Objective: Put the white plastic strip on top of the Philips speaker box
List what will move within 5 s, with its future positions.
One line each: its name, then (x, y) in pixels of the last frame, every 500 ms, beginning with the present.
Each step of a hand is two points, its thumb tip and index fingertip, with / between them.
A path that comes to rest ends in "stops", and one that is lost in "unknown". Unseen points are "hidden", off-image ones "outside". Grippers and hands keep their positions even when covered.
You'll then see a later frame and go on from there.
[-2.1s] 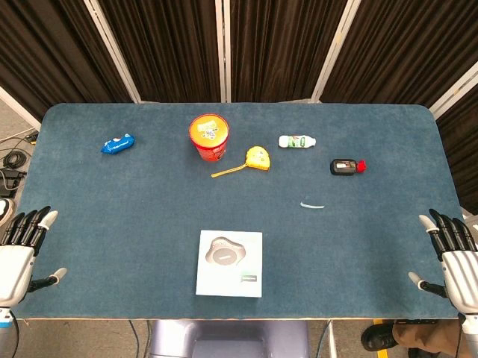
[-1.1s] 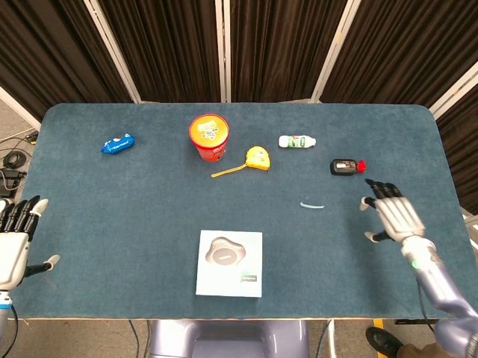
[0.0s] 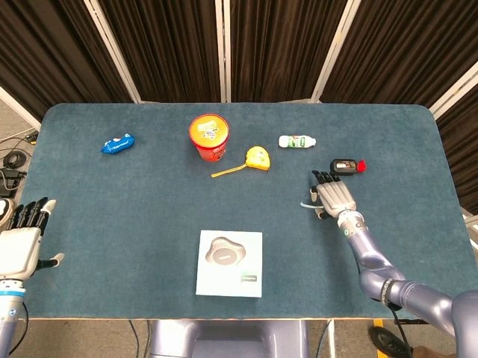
white plastic strip: (312, 206) (312, 206) (312, 206) (305, 207) (280, 216) (242, 238) (236, 243) stops
left robot hand: (62, 255)/(55, 201) (60, 255)/(52, 200) (60, 254)/(52, 200) (60, 254)/(52, 199) (62, 255)/(54, 200) (64, 255)/(56, 201) (65, 256)/(57, 201) (75, 241)/(74, 195) (103, 224)/(114, 193) (170, 234)/(194, 221) (209, 253)/(229, 239)
right robot hand: (318, 211)/(314, 200) (321, 210)/(318, 203) (321, 209)/(318, 204) (315, 208)/(312, 203) (291, 213)/(284, 207) (247, 232)/(240, 229) (244, 241)/(231, 230) (287, 232)/(269, 206) (349, 223)/(333, 179) (385, 241)/(392, 187) (390, 243)/(399, 189)

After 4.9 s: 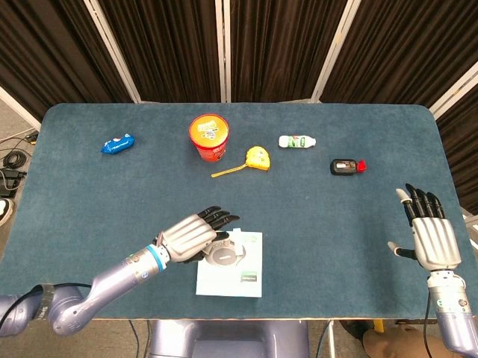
left robot hand: (207, 251)/(227, 238) (216, 257)/(236, 244) (220, 259)/(239, 246) (222, 261)/(240, 248) (224, 263)/(241, 250) (227, 264)/(242, 251) (226, 264)/(242, 251) (224, 263)/(241, 249) (223, 262)/(240, 249) (220, 264)/(238, 252) (225, 264)/(241, 252)
right robot hand: (389, 244)/(397, 189) (392, 243)/(401, 189) (392, 243)/(401, 189) (393, 242)/(404, 188) (394, 242)/(405, 188) stops

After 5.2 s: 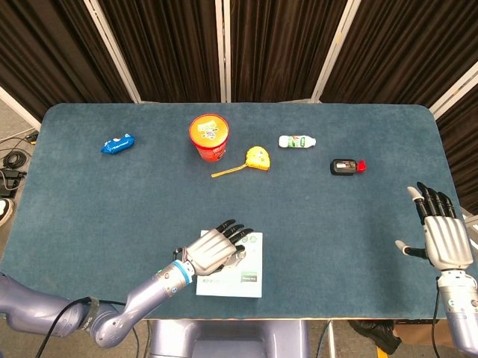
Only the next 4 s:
left robot hand: (226, 264)/(242, 252) (227, 264)/(243, 252) (229, 264)/(243, 252) (223, 261)/(240, 248) (222, 260)/(239, 247) (221, 260)/(238, 245) (177, 236)/(190, 205) (110, 240)/(108, 184) (84, 248)/(76, 192)

